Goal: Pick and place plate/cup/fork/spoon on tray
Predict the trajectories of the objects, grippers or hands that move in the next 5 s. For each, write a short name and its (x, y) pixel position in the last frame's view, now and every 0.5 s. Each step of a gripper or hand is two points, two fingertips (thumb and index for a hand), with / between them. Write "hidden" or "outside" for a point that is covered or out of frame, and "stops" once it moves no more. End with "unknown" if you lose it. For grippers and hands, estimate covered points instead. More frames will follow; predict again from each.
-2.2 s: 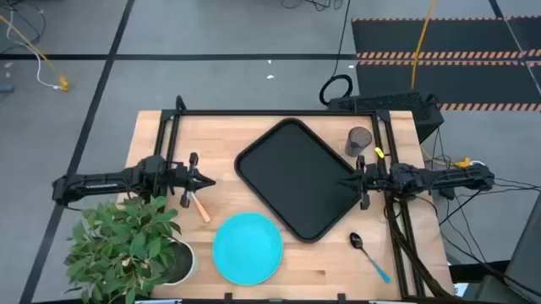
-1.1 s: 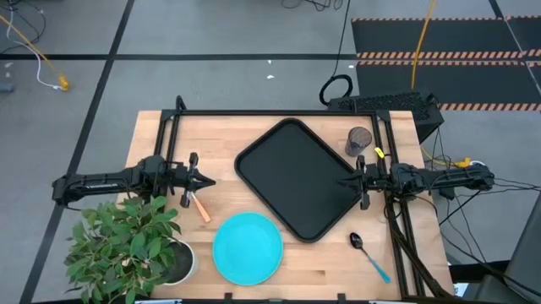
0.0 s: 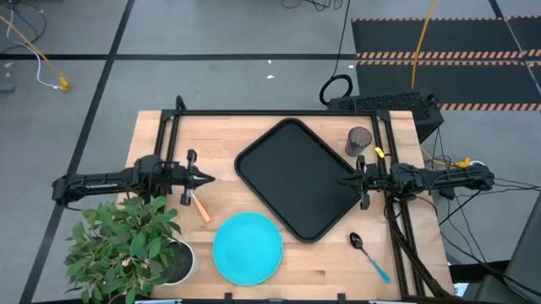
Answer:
robot's left gripper: (215, 179)/(215, 180) (204, 169)/(204, 171) (199, 161)/(199, 162) (235, 146)/(236, 150) (237, 129)/(244, 137) (240, 139)/(249, 147) (245, 140)/(253, 148) (243, 144)/(248, 149) (241, 158)/(243, 159) (225, 173)/(227, 174) (222, 180)/(225, 181)
robot's right gripper: (336, 182)/(336, 182) (338, 178)/(338, 178) (347, 166)/(347, 165) (342, 157)/(346, 145) (329, 162)/(336, 148) (329, 161)/(336, 148) (329, 161)/(336, 147) (328, 161)/(335, 148) (328, 161)/(335, 148) (328, 162)/(335, 148) (331, 154)/(340, 140)

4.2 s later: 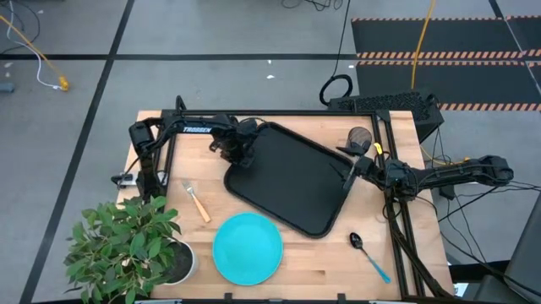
turquoise plate: (248, 248) (246, 252) (244, 256) stops
human hand: outside outside outside outside outside outside outside (259, 302)/(265, 292) (258, 302)/(264, 289) (251, 301)/(256, 289) (245, 302)/(249, 290)
robot's left gripper: (230, 165)/(233, 166) (223, 176)/(226, 177) (224, 184)/(226, 185) (231, 181)/(236, 183) (226, 160)/(230, 165) (263, 136)/(262, 143) (280, 123)/(278, 130) (277, 137)/(277, 140) (278, 132)/(276, 139) (273, 134)/(272, 140) (265, 135)/(264, 137)
robot's right gripper: (328, 161)/(335, 148) (329, 160)/(336, 146) (331, 154)/(339, 140) (329, 156)/(337, 142) (328, 159)/(335, 146) (330, 154)/(339, 143) (329, 165)/(336, 154) (328, 172)/(333, 161) stops

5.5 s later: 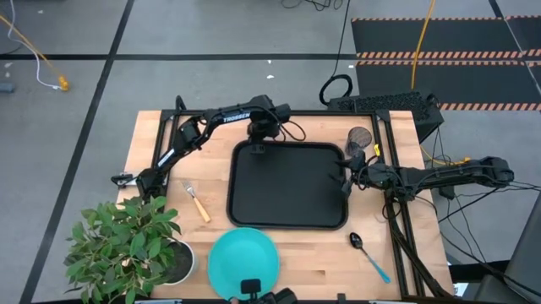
black tray: (287, 185) (286, 185) (285, 186) (284, 186) (284, 186) (284, 186) (284, 186) (284, 186) (283, 188) (282, 191) (276, 188)
turquoise plate: (243, 264) (243, 266) (242, 268) (242, 268) (242, 268) (242, 268) (242, 268) (241, 268) (238, 271) (233, 275) (232, 276)
robot's left gripper: (250, 140)/(250, 142) (246, 142)/(246, 144) (246, 145)/(246, 146) (249, 147)/(249, 147) (258, 138)/(258, 139) (267, 139)/(267, 140) (263, 143)/(264, 149) (260, 144)/(260, 151) (258, 145)/(259, 153) (251, 150)/(251, 154) (247, 146)/(247, 149)

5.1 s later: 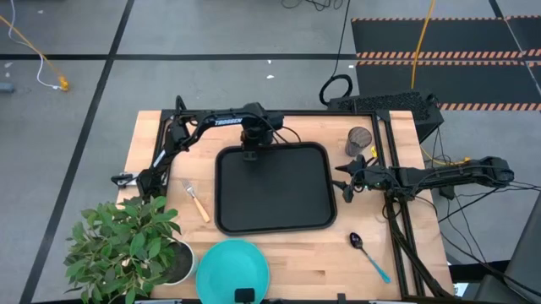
robot's left gripper: (245, 146)/(245, 148) (246, 146)/(245, 149) (245, 143)/(245, 148) (269, 129)/(270, 135) (311, 114)/(311, 120) (283, 144)/(284, 146) (264, 151)/(265, 153) (262, 154)/(263, 156) stops
robot's right gripper: (330, 180)/(335, 169) (330, 180)/(335, 168) (330, 179)/(335, 167) (330, 177)/(336, 165) (329, 176)/(334, 164) (325, 173)/(330, 160) (338, 140)/(347, 129) (353, 138)/(362, 128) (353, 147)/(363, 135) stops

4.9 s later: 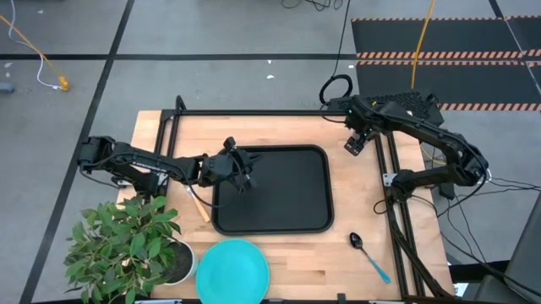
dark translucent cup: (358, 141) hidden hidden hidden hidden hidden (317, 154) stops
robot's left gripper: (261, 155)/(262, 156) (261, 155)/(262, 156) (261, 155)/(262, 156) (261, 153)/(262, 155) (261, 154)/(262, 155) (260, 155)/(261, 156) (249, 159)/(250, 160) (242, 160)/(243, 162) (238, 164)/(239, 165) stops
robot's right gripper: (354, 143)/(364, 132) (367, 140)/(368, 138) (361, 135)/(361, 135) (335, 140)/(335, 140) (331, 145)/(331, 145) (325, 151)/(325, 151) (319, 159)/(319, 159) (313, 159)/(313, 159) (315, 158)/(315, 158) (315, 160)/(315, 160) (316, 163)/(316, 157)

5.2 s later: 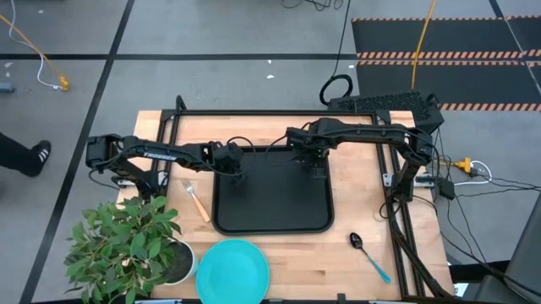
robot's right gripper: (318, 162)/(318, 153) (324, 158)/(326, 147) (337, 175)/(343, 166) (330, 182)/(338, 178) (326, 185)/(334, 183) (323, 185)/(331, 183) (323, 189)/(331, 187) (325, 189)/(330, 187) (328, 188)/(330, 188) (330, 190)/(332, 190) (332, 191)/(333, 191)

